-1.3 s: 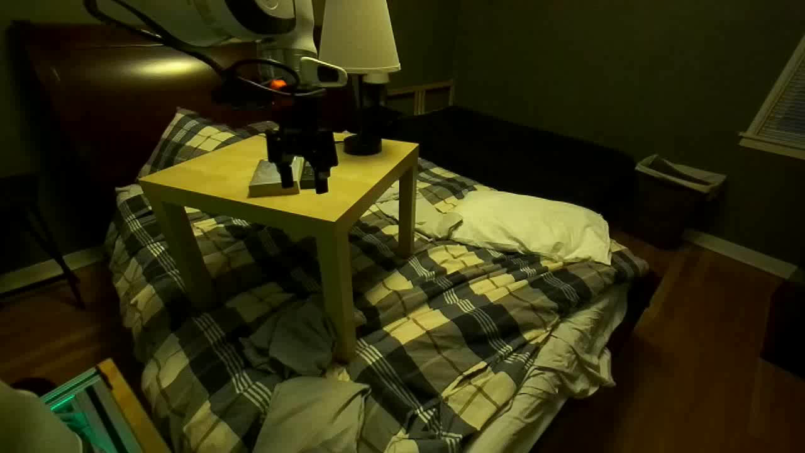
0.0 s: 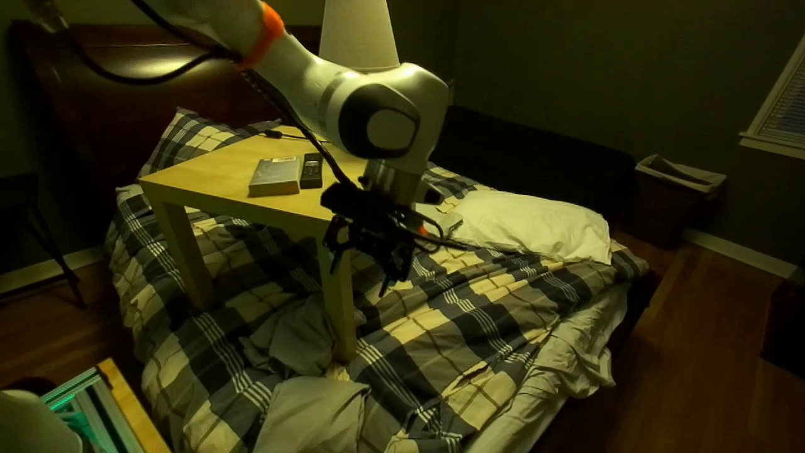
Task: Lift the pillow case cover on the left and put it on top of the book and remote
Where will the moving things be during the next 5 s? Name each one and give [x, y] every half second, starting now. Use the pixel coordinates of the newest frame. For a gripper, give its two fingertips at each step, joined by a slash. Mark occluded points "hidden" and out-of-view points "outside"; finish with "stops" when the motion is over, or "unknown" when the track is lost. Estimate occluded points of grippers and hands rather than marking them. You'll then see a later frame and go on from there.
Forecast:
light grey pillowcase: [313, 420] [313, 420] [313, 420] [313, 420] [313, 420] [313, 420] [313, 420] [323, 401] [333, 383] [331, 348] [329, 331]
gripper: [381, 295]/[336, 275] [382, 358]/[339, 330] [373, 362]/[331, 336] [345, 399]/[306, 376] [361, 414]/[324, 401] [373, 413]/[336, 404] [359, 430]/[341, 426] [332, 412]/[331, 411] [340, 354]/[338, 353] [343, 311]/[340, 311] [329, 306]/[326, 306]

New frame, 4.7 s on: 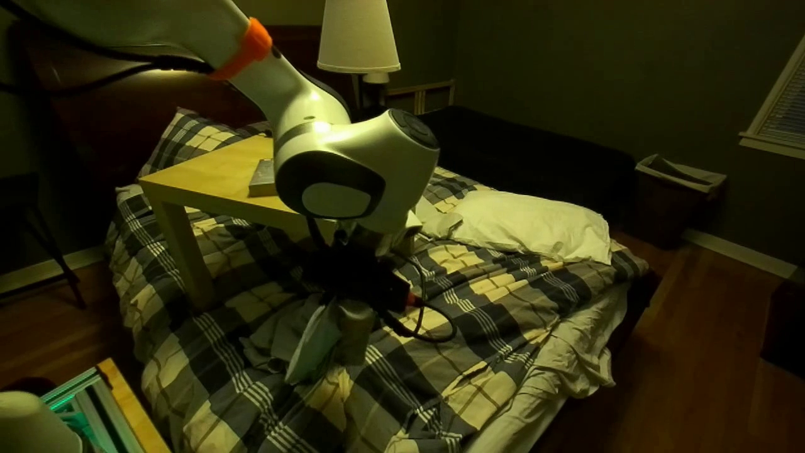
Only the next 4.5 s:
light grey pillowcase: [331, 336] [329, 310] [317, 235] [276, 153] [223, 138] [203, 135] [250, 128] [295, 154] [301, 165] [303, 167]
gripper: [333, 305]/[330, 304] [331, 296]/[329, 296] [311, 205]/[308, 205] [261, 117]/[258, 117] [204, 109]/[201, 109] [191, 100]/[189, 100] [257, 87]/[254, 87] [304, 147]/[302, 147] [316, 188]/[303, 184] [323, 161]/[281, 163]

